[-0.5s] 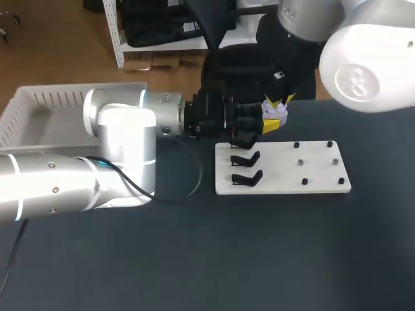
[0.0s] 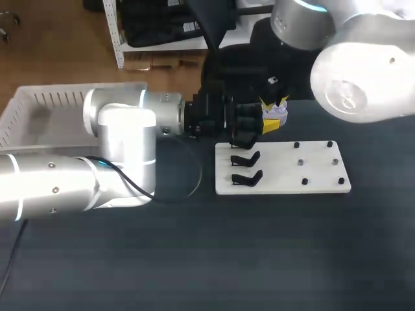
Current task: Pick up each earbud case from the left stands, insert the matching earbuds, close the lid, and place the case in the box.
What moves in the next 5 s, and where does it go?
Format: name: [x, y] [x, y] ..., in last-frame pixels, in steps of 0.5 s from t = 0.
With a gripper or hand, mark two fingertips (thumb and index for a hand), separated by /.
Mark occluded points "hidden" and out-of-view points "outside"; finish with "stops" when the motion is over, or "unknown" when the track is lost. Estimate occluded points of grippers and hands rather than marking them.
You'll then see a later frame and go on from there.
robot's right gripper: [270, 107]/[277, 104] [269, 108]/[275, 105] [270, 108]/[276, 106] [270, 109]/[276, 106] [270, 110]/[276, 107] [268, 110]/[275, 108] [269, 112]/[275, 109] [267, 113]/[277, 108] [265, 95]/[276, 90] [271, 90]/[283, 86] [271, 100]/[283, 96]

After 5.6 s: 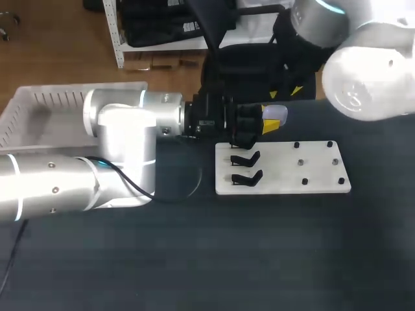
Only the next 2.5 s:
lavender earbud case: [274, 115] [232, 93] [146, 84] [108, 112] [108, 134] hidden
hand on the left: outside outside [321, 16]/[320, 20] [286, 47]/[280, 57] [248, 97]/[235, 113] [228, 135]/[214, 154]
hand on the right: outside outside outside outside [331, 113]/[338, 134] [322, 126]/[340, 150]
robot's left gripper: [277, 115]/[278, 122] [233, 91]/[235, 99] [143, 77]/[147, 84] [101, 110]/[105, 116] [104, 99]/[117, 119] [126, 106]/[141, 132]
robot's right gripper: [276, 94]/[291, 91] [296, 100]/[338, 94] [279, 132]/[322, 129] [272, 136]/[318, 133] [267, 135]/[311, 129] [292, 143]/[331, 135]

